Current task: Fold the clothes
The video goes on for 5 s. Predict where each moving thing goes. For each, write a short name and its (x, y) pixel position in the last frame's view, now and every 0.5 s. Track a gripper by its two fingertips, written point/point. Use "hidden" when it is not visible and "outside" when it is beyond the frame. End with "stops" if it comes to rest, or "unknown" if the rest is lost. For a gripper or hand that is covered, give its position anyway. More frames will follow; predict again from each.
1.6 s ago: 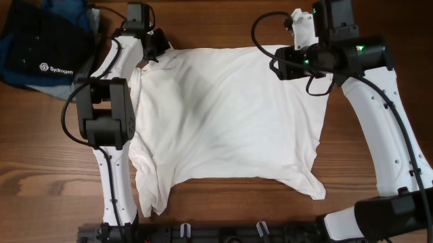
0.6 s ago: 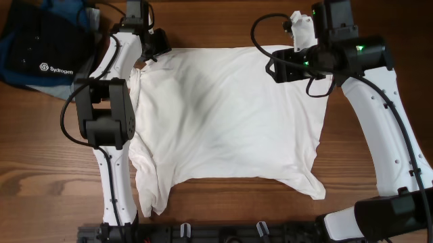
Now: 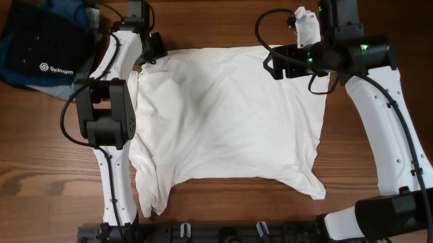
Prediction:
white t-shirt: (222, 119) (222, 117) (221, 116) (220, 115) (216, 114) (213, 114) (216, 114) stops
robot's left gripper: (148, 60)/(161, 55) (150, 59)/(150, 59) (158, 43)/(158, 43) (145, 24)/(145, 24) (122, 26)/(122, 26) (126, 33)/(126, 33) (146, 34)/(146, 34) (147, 35)/(147, 35) (147, 38)/(147, 38) stops
robot's right gripper: (265, 64)/(294, 59) (265, 64)/(293, 59) (264, 64)/(293, 59) (264, 65)/(292, 60) (265, 60)/(296, 55) (291, 58)/(318, 65) (291, 48)/(312, 48) (288, 38)/(314, 36) (278, 44)/(302, 41) (277, 42)/(298, 38) (272, 49)/(273, 49)

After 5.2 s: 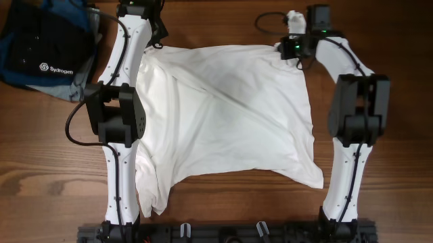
white t-shirt: (218, 115) (226, 107) (230, 99) (229, 91) (227, 91) (228, 95) stops
robot's left gripper: (147, 40)/(147, 40) (148, 32)/(148, 32) (145, 9)/(145, 9) outside outside outside (149, 22)/(155, 19) (160, 31)/(170, 26) (160, 20)/(170, 14) (161, 28)/(172, 21) (163, 21)/(163, 21)
robot's right gripper: (283, 49)/(283, 49) (315, 30)/(315, 30) (314, 16)/(314, 16) (320, 14)/(320, 14) (325, 11)/(325, 11) (326, 14)/(326, 14) (314, 23)/(314, 23) (308, 27)/(308, 27) (307, 28)/(307, 28) (305, 29)/(305, 29) (307, 26)/(307, 26)

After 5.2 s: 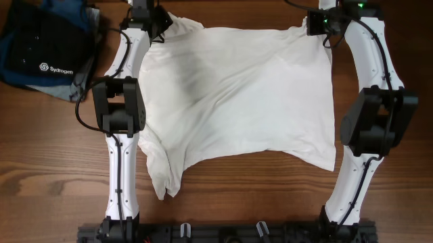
white t-shirt: (229, 96) (228, 94) (228, 97) (226, 100) (225, 104) (225, 107) (225, 110) stops
robot's left gripper: (164, 21)/(164, 21) outside (160, 14)/(160, 14) (153, 12)/(153, 12) (151, 26)/(151, 26) (149, 46)/(149, 46) (155, 73)/(159, 71) (148, 76)/(153, 74) (153, 79)/(159, 76) (153, 75)/(163, 69) (158, 82)/(168, 76)
robot's right gripper: (308, 23)/(308, 22) (308, 22)/(308, 22) (314, 40)/(315, 40) (311, 51)/(311, 52) (320, 41)/(320, 41) (320, 43)/(321, 43) (317, 64)/(318, 64) stops

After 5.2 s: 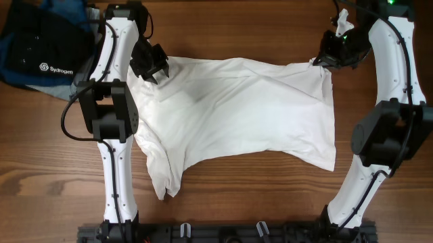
robot's left gripper: (158, 82)/(168, 77) (165, 72)/(175, 66) (160, 78)/(170, 73) (158, 85)/(167, 81) (163, 79)/(163, 79) (161, 82)/(168, 79) (162, 73)/(166, 71) (159, 71)/(167, 67) (157, 72)/(165, 68) (156, 73)/(164, 69) (161, 76)/(162, 75)

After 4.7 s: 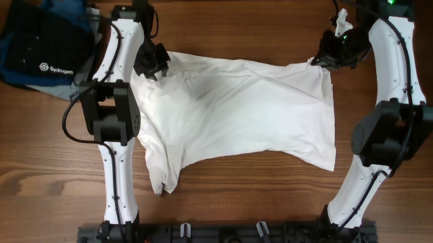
white t-shirt: (223, 111) (224, 111) (224, 111) (223, 109) (221, 106) (224, 99) (229, 85) (235, 89) (233, 93) stops
robot's left gripper: (158, 79)/(164, 76) (161, 75)/(163, 74) (165, 75)/(165, 75) (165, 60)/(165, 60) (152, 26)/(152, 26) (144, 21)/(144, 21) (134, 11)/(134, 11) outside (141, 30)/(149, 25) (172, 49)/(175, 47) (153, 54)/(159, 50)
robot's right gripper: (313, 63)/(313, 63) (313, 63)/(313, 64) (312, 64)/(313, 64) (312, 64)/(312, 64) (312, 61)/(312, 61) (319, 28)/(320, 28) outside outside (323, 8)/(323, 8) (304, 13)/(304, 13) (305, 13)/(305, 13)

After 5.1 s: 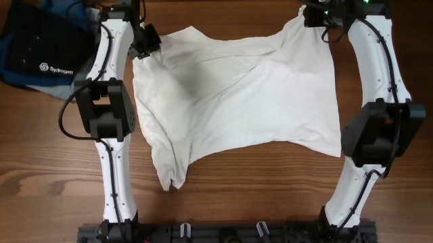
white t-shirt: (232, 94) (232, 94) (232, 94) (232, 94) (232, 94) (232, 94) (233, 94) (233, 93) (233, 89) (235, 87) (237, 86)
robot's left gripper: (151, 54)/(159, 49) (159, 46)/(166, 43) (159, 48)/(168, 43) (159, 49)/(165, 46) (159, 38)/(166, 34) (161, 42)/(168, 37) (167, 52)/(171, 50) (168, 44)/(168, 44) outside outside outside
robot's right gripper: (305, 13)/(305, 13) (305, 13)/(305, 13) (305, 13)/(305, 13) (305, 13)/(305, 13) (304, 14)/(305, 14) (304, 15)/(305, 15) (304, 17)/(304, 17) (304, 15)/(305, 15) (307, 6)/(307, 6) outside outside

